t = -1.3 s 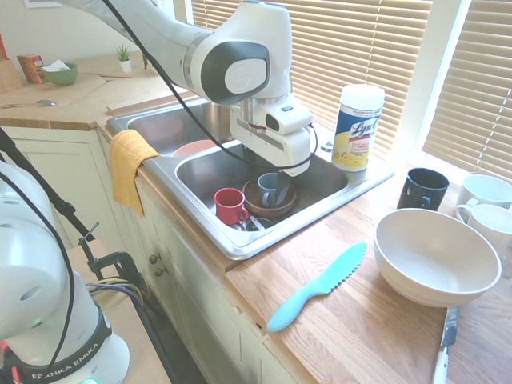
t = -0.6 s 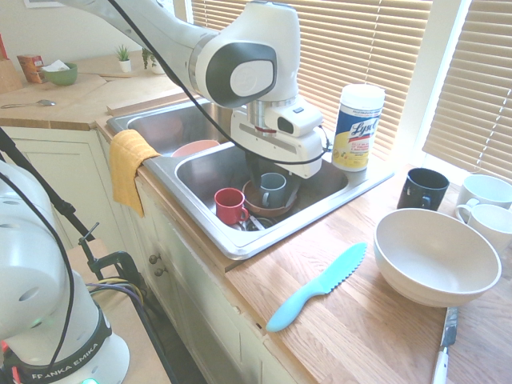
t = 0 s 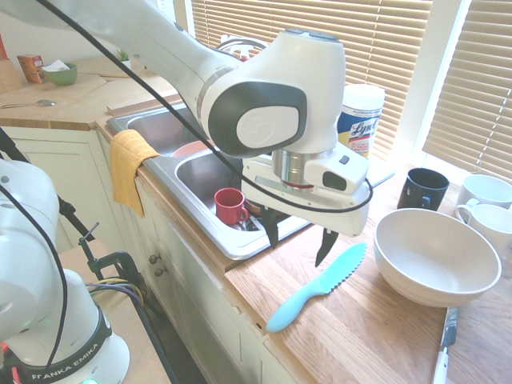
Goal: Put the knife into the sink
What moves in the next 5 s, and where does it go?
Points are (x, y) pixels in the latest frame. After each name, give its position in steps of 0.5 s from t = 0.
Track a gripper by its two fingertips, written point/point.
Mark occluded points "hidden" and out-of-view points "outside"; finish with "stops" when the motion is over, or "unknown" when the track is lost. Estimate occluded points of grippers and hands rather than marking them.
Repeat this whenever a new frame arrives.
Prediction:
light blue serrated knife: (318, 286) (318, 286) (318, 286) (317, 285) (312, 283) (307, 279) (308, 237) (309, 195) (297, 182) (281, 193) (271, 216)
gripper: (320, 263)/(279, 246) (325, 290)/(287, 268) (326, 300)/(289, 276) (320, 298)/(289, 274) (313, 292)/(295, 278) (307, 286)/(300, 281) (323, 254)/(317, 249) (317, 198)/(311, 195) (289, 168)/(284, 166) (284, 196)/(280, 194) (271, 218)/(268, 216)

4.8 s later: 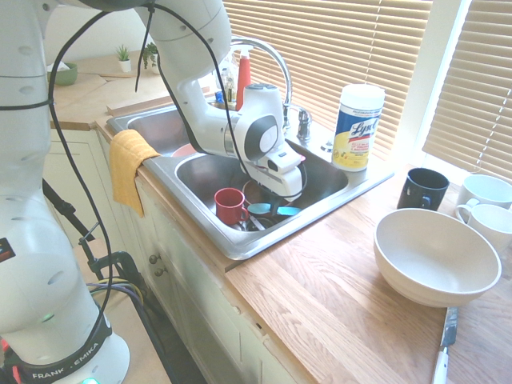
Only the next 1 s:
light blue serrated knife: (274, 210) (266, 224) hidden
gripper: (274, 210)/(271, 208) (264, 229)/(261, 226) (260, 235)/(257, 233)

